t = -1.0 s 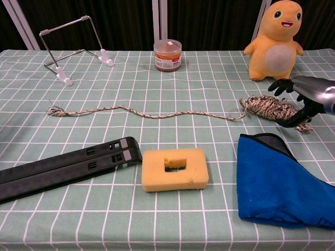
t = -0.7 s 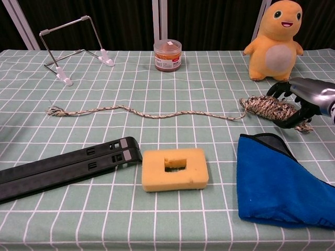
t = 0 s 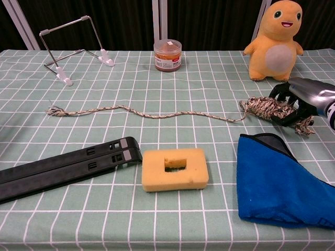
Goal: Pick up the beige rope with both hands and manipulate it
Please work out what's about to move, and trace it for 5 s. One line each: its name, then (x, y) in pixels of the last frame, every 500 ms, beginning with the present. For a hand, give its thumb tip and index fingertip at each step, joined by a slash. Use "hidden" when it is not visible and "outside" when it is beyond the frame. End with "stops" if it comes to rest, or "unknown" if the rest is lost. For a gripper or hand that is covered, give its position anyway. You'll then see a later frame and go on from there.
beige rope: (226, 112) (230, 98) (238, 64) (237, 47) (239, 46) (241, 47) (241, 49) (243, 47) (237, 45) (214, 37) (183, 30)
left robot hand: outside outside outside (29, 115)/(38, 77) (54, 116)/(64, 96) (62, 120)/(69, 104) (63, 113)/(65, 108) (67, 101)/(68, 97) (68, 77)/(69, 72) (68, 53)/(67, 47) outside
right robot hand: (272, 118)/(269, 99) (272, 99)/(271, 81) (272, 49)/(275, 26) (271, 28)/(277, 5) (274, 26)/(281, 3) (277, 29)/(283, 5) (276, 32)/(282, 8) (280, 31)/(286, 8) (273, 29)/(280, 6) (243, 23)/(253, 4) (198, 22)/(207, 3)

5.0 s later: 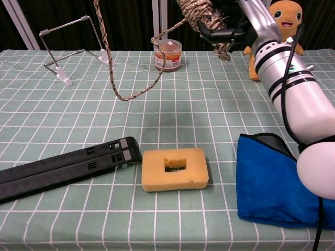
beige rope: (183, 30) (151, 29) (140, 38) (187, 23) (243, 12) (253, 8) (244, 5) (217, 6) (144, 10) (121, 20) (175, 9)
left robot hand: outside outside outside outside outside (54, 4)/(55, 2) (52, 24)/(52, 18) outside outside outside outside
right robot hand: (198, 22)/(207, 3) (147, 31)/(150, 7) (137, 44)/(133, 14) (187, 22)/(189, 1) (240, 2)/(247, 0) (259, 0)/(267, 0) outside outside (141, 8)/(147, 0) (115, 22)/(121, 0) (167, 2)/(175, 0)

